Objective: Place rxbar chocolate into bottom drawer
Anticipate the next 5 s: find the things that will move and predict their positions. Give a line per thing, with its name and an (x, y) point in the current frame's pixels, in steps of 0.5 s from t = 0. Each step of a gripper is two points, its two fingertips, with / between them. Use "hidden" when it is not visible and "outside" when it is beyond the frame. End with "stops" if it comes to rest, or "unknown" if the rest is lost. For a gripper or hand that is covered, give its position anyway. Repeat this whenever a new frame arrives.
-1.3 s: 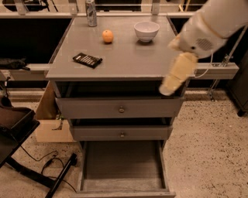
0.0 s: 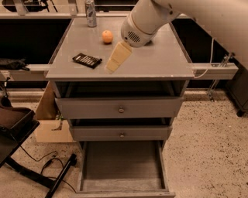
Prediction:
black rxbar chocolate bar: (87, 61) (87, 61) (87, 61) (87, 61) (87, 61) (87, 61) (87, 61) (87, 61) (87, 61) (87, 61) (91, 57)
robot gripper with yellow fingers: (108, 71)/(123, 38) (96, 65)/(109, 37) (88, 62)/(100, 36) (82, 62)/(94, 38) (77, 68)/(90, 44) (77, 71)/(90, 49) (78, 70)/(89, 50) (78, 68)/(87, 52) (78, 66)/(86, 53) (79, 64)/(85, 54) (84, 59)/(89, 49)

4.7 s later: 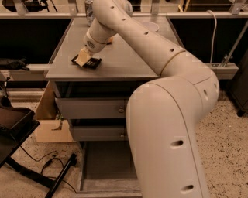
black rxbar chocolate bar: (86, 61) (94, 54) (95, 52) (103, 57) (113, 63) (119, 60) (125, 66) (124, 101) (126, 124) (127, 136) (126, 138)
robot gripper with yellow fingers: (79, 64)/(84, 55) (86, 56)/(91, 47) (87, 53)/(92, 44) (95, 59)/(100, 49) (105, 64)/(109, 54) (110, 62)/(115, 51) (116, 69)/(121, 58) (117, 103)/(120, 93) (119, 126)/(122, 117) (120, 138)/(124, 129) (119, 140)/(123, 131)

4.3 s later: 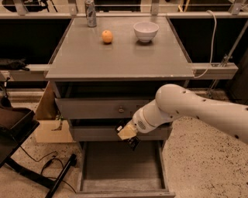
black rxbar chocolate bar: (128, 135) (126, 138) (130, 144) (136, 152) (142, 160) (140, 162) (137, 165) (133, 170) (133, 172) stops
robot gripper with yellow fingers: (121, 137)/(125, 128) (120, 139)/(124, 130) (124, 145)/(127, 137) (130, 152)/(133, 145) (136, 160)/(139, 154) (135, 162)/(138, 156) (132, 165)/(135, 159) (129, 170)/(132, 164) (129, 172)/(132, 166) (129, 173)/(132, 166) (127, 174)/(131, 164)

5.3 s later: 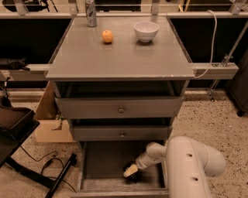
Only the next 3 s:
robot gripper with yellow fingers: (125, 175)/(131, 162) (128, 165)/(134, 155) (130, 157)/(136, 148) (133, 153)/(137, 147) (137, 148)/(139, 144) (139, 143)/(140, 140) (140, 134)/(141, 131)

